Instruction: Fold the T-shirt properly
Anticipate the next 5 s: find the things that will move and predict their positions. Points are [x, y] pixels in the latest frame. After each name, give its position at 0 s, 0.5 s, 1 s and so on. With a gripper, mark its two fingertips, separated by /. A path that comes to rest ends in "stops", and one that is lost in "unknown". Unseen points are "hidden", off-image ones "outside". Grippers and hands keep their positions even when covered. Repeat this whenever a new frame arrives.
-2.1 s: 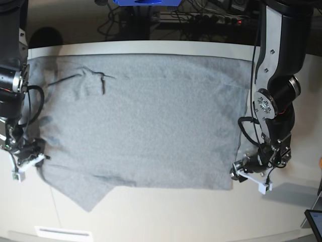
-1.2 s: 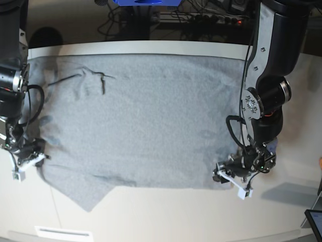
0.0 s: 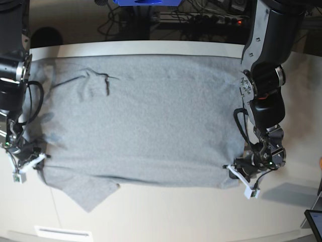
grey T-shirt: [138, 123] [138, 119] [137, 112] [137, 105] [137, 103] stops
robot's left gripper: [231, 173]/[230, 173] [239, 162]/[238, 162] [244, 150]/[243, 150] [245, 133]/[245, 133] [239, 123]/[239, 123] [253, 130]/[243, 124] [260, 139]/[246, 131] [259, 125]/[245, 116] [260, 129]/[246, 121] [290, 139]/[275, 134] [314, 126]/[300, 121]
robot's right gripper: [40, 168]/[39, 168] [41, 165]/[41, 165] [33, 158]/[32, 158] [35, 147]/[34, 147] [36, 137]/[35, 137] [38, 133]/[32, 133] [22, 135]/[13, 134] [21, 140]/[12, 140] [32, 144]/[22, 145] [51, 159]/[41, 160] [71, 173]/[56, 176]

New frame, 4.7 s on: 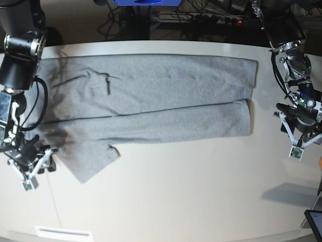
robot's left gripper: [305, 136]/[291, 130] [314, 122]/[300, 117] [314, 122]/[300, 117] [312, 119]/[298, 114] [313, 119]/[299, 115] [313, 119]/[298, 114] [312, 119]/[298, 114] [312, 119]/[298, 115] [309, 114]/[295, 109] [310, 118]/[296, 114] [310, 119]/[296, 115]
robot's right gripper: [54, 169]/[44, 171] [78, 174]/[64, 177] [83, 172]/[68, 175] [90, 169]/[76, 171] [84, 170]/[70, 172] [73, 182]/[58, 183] [77, 171]/[63, 172] [77, 169]/[66, 170] [72, 169]/[72, 169] [72, 167]/[71, 167] [61, 162]/[60, 162]

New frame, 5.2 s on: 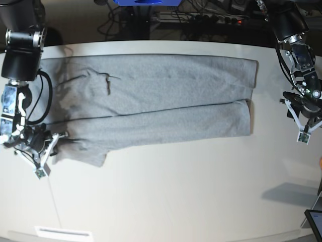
robot's left gripper: [310, 119]/[296, 115] [301, 125]/[287, 119] [299, 125]/[285, 119] [299, 125]/[285, 119] [299, 125]/[285, 119] [299, 125]/[285, 119] [299, 125]/[285, 119] [299, 125]/[285, 119] [291, 137]/[277, 134] [265, 146]/[252, 145] [263, 140]/[250, 139]
robot's right gripper: [55, 152]/[55, 152] [63, 135]/[63, 136] [62, 110]/[61, 110] [58, 102]/[57, 102] [59, 94]/[58, 94] [56, 85]/[55, 85] [55, 82]/[55, 82] [52, 78]/[43, 81] [38, 91]/[28, 95] stops

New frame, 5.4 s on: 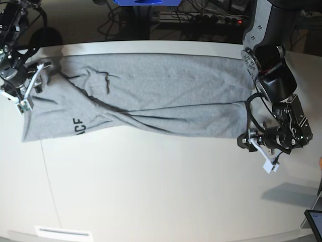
robot's left gripper: [248, 141]/[237, 141] [247, 142]/[236, 142] [247, 142]/[236, 142] [242, 142]/[236, 142] [243, 141]/[237, 142] [246, 139]/[240, 140] [240, 140]/[235, 141] [238, 140]/[238, 140] [250, 145]/[250, 145] [245, 125]/[244, 125] [235, 114]/[235, 114]

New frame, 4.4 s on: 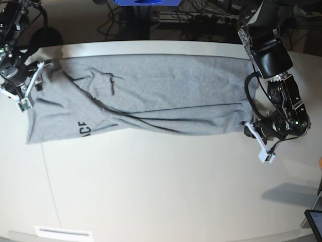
robot's left gripper: [245, 128]/[245, 128] [239, 116]/[239, 116] [238, 99]/[238, 99] [249, 91]/[248, 90] [248, 86]/[247, 85] [243, 76]/[243, 75] [250, 77]/[250, 76] [256, 97]/[251, 87] [258, 114]/[248, 109] [237, 110]/[226, 105] [247, 108]/[237, 104]
robot's right gripper: [39, 89]/[29, 93] [39, 89]/[29, 93] [41, 88]/[31, 92] [46, 85]/[37, 89] [47, 85]/[37, 89] [47, 85]/[37, 89] [47, 85]/[37, 89] [47, 86]/[37, 89] [55, 104]/[45, 108] [65, 107]/[55, 112] [88, 118]/[79, 126]

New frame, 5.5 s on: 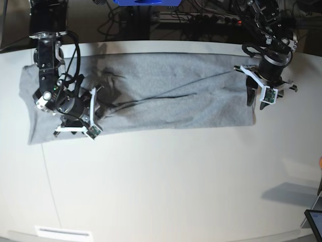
robot's right gripper: [96, 119]/[88, 126] [96, 124]/[88, 131] [93, 123]/[91, 125] [89, 128]/[83, 133] [83, 134]/[72, 141] [95, 127]/[85, 132] [96, 121]/[86, 126] [98, 120]/[88, 124] [99, 117]/[90, 122] [93, 121]/[93, 121] [98, 127]/[86, 132]

